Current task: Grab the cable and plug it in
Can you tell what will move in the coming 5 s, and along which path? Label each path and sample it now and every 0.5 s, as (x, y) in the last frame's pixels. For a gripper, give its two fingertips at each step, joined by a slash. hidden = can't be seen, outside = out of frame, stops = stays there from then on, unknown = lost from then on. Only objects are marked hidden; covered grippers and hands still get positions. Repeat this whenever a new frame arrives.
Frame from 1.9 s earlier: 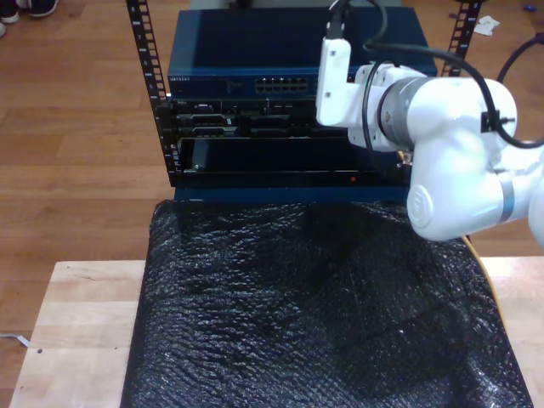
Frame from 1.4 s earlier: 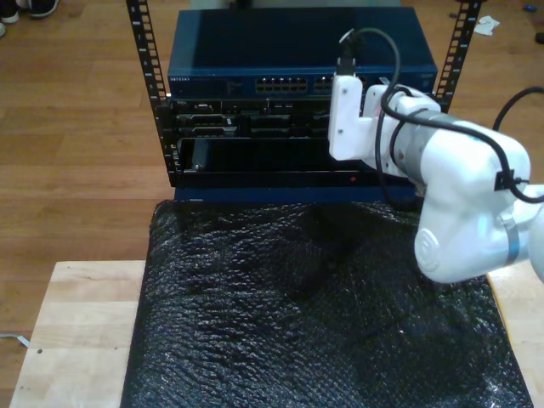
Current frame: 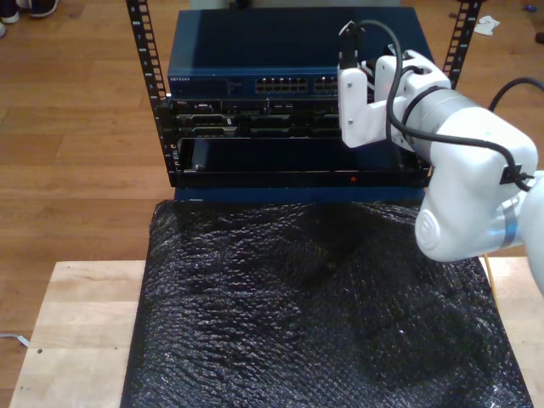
yellow ethernet cable: (459, 208) (461, 207) (461, 211) (459, 216) (458, 218) (454, 218) (451, 218) (448, 218) (444, 215) stops
robot's right gripper: (375, 75)/(375, 68) (380, 66)/(380, 59) (385, 80)/(386, 73) (385, 82)/(386, 77) (388, 91)/(389, 86) (386, 92)/(388, 87) (380, 102)/(381, 97) (377, 100)/(378, 95) (368, 95)/(369, 91) stops

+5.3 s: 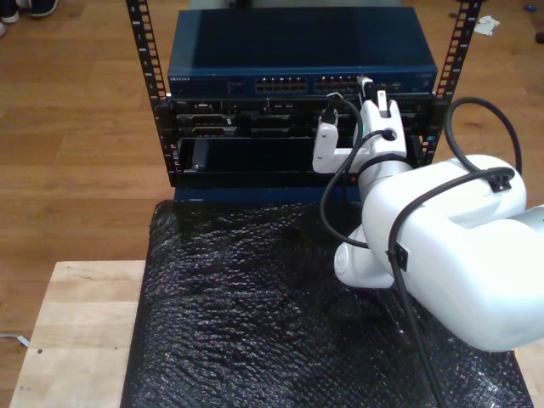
robot's right gripper: (370, 93)/(371, 88) (369, 95)/(370, 91) (369, 96)/(370, 91) (368, 94)/(369, 89) (368, 98)/(369, 93) (367, 95)/(368, 90) (365, 97)/(366, 92) (364, 94)/(365, 89) (366, 103)/(370, 88) (372, 117)/(377, 95) (376, 119)/(383, 82)

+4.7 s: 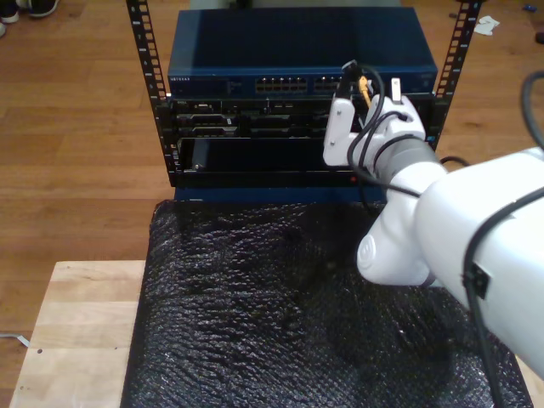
robot's right gripper: (372, 121)/(377, 92) (395, 125)/(401, 84) (476, 155)/(475, 106) outside outside outside outside outside outside outside outside

